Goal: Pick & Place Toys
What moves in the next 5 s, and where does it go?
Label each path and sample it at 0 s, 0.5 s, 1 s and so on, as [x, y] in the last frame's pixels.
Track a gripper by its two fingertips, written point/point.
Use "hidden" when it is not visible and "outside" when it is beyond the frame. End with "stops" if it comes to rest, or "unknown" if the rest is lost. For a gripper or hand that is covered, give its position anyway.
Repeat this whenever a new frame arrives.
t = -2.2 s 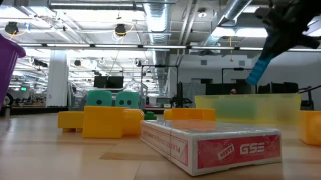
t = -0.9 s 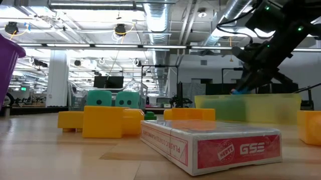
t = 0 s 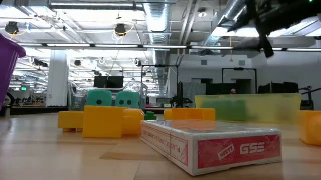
green toy block: [145, 119] [145, 119] [145, 119] [145, 119] [145, 119] [145, 119] [145, 119] [145, 119] [145, 119] [144, 111] [183, 57]
robot's left gripper: outside outside outside outside [172, 15]/outside [170, 65]/[199, 39] [127, 88]/[160, 75] [126, 114]/[163, 104] [126, 125]/[157, 119] [140, 114]/[153, 110] [177, 63]/[187, 55]
robot's right gripper: [224, 35]/[231, 49] [231, 7]/[233, 26] outside/[233, 19] outside/[233, 15] outside/[233, 10] outside outside outside outside outside outside/[235, 3]

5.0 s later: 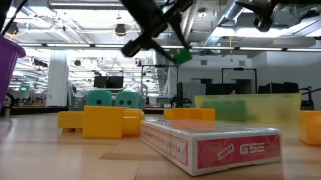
green toy block: [183, 57] [199, 31] [202, 24] [202, 21] [199, 17] [198, 20] [199, 20] [199, 21] [213, 30] [249, 52] [278, 74]
robot's left gripper: [177, 63]/[187, 55] [197, 32]/[203, 23] [199, 29]/[205, 19] [200, 30]/[205, 20] [196, 22]/[201, 12] [194, 26]/[200, 16] [195, 24]/[201, 14] [194, 26]/[200, 15] [197, 25]/[205, 10] [204, 11]/outside [205, 7]/outside
robot's right gripper: outside/[235, 3] outside/[227, 15] [208, 7]/[211, 27] [193, 16]/[199, 35] [195, 18]/[201, 36] [193, 17]/[200, 34] [193, 14]/[198, 30] [194, 20]/[196, 27] [206, 27]/[208, 32] [250, 56]/[254, 59] [277, 76]/[283, 77]

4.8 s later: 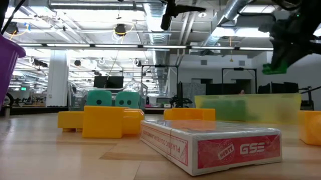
green toy block: [275, 68] [282, 82] [282, 82] [283, 91] [285, 103] [286, 114] stops
robot's left gripper: [205, 8]/outside [206, 7]/outside [206, 5]/outside [206, 5]/outside [206, 5]/outside outside outside outside [107, 55]/[91, 35] [94, 84]/[72, 70] [102, 107]/[79, 100]
robot's right gripper: [272, 70]/[278, 72] [281, 84]/[287, 85] [279, 84]/[285, 85] [277, 84]/[286, 86] [272, 82]/[283, 85] [248, 58]/[256, 65] [244, 36]/[250, 46] stops

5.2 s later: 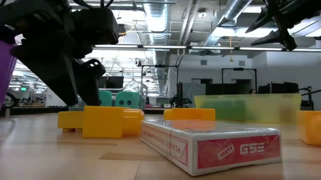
small yellow toy block: [73, 121] [73, 121] [88, 117] [103, 112] [148, 48] [167, 23] [167, 21] [168, 18] [169, 20] [171, 27] [195, 46]
robot's left gripper: [97, 110]/[76, 104] [91, 122]/[66, 123] [95, 119]/[84, 120] [106, 111]/[99, 113] [146, 50]/[148, 49] [164, 24]/[167, 23] [165, 22]/[168, 21] [165, 20]/[168, 18] [165, 20]/[168, 18] [164, 18]/[168, 15] outside
robot's right gripper: [244, 36]/[250, 46] [245, 36]/[251, 46] [245, 36]/[250, 46] [245, 35]/[250, 46] [237, 22]/[241, 34] [206, 18]/[210, 33] [178, 7]/[181, 29] [159, 9]/[165, 31] [162, 18]/[165, 30] [163, 23]/[166, 30] [183, 49]/[186, 54]

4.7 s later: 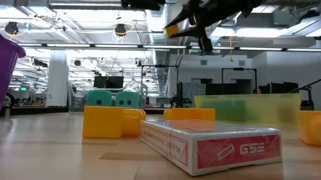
small yellow toy block: [172, 30] [211, 56] [259, 62] [280, 73] [285, 90] [285, 106] [285, 111] hidden hidden hidden hidden
robot's left gripper: [160, 9]/[165, 3] outside [135, 8]/[140, 1] [135, 8]/[139, 3] [135, 8]/[139, 3] [135, 8]/[139, 3] [135, 8]/[139, 3] outside [164, 7]/outside [182, 42]/[193, 36] [186, 83]/[193, 83]
robot's right gripper: [166, 30]/[168, 36] [206, 58]/[210, 62] [256, 63]/[261, 64] [282, 80]/[287, 80] [283, 92]/[289, 92] [281, 95]/[288, 95] [271, 92]/[287, 94] [265, 80]/[281, 85] [262, 67]/[275, 75] [260, 62]/[273, 72] [260, 61]/[272, 71]

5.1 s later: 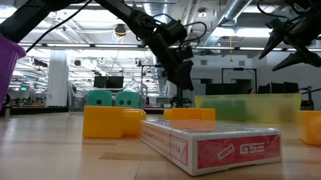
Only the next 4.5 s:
robot's left gripper: [185, 88]/[192, 89] [183, 97]/[188, 99] [183, 96]/[187, 99] [186, 72]/[193, 69] [196, 75]/[196, 75] [197, 81]/[197, 81] outside outside outside outside
robot's right gripper: [260, 61]/[272, 71] [260, 61]/[272, 71] [260, 61]/[272, 71] [255, 56]/[266, 67] [250, 48]/[259, 61] [250, 47]/[259, 60] [234, 24]/[239, 38] [204, 47]/[211, 55] [194, 75]/[198, 76] [192, 97]/[192, 97]

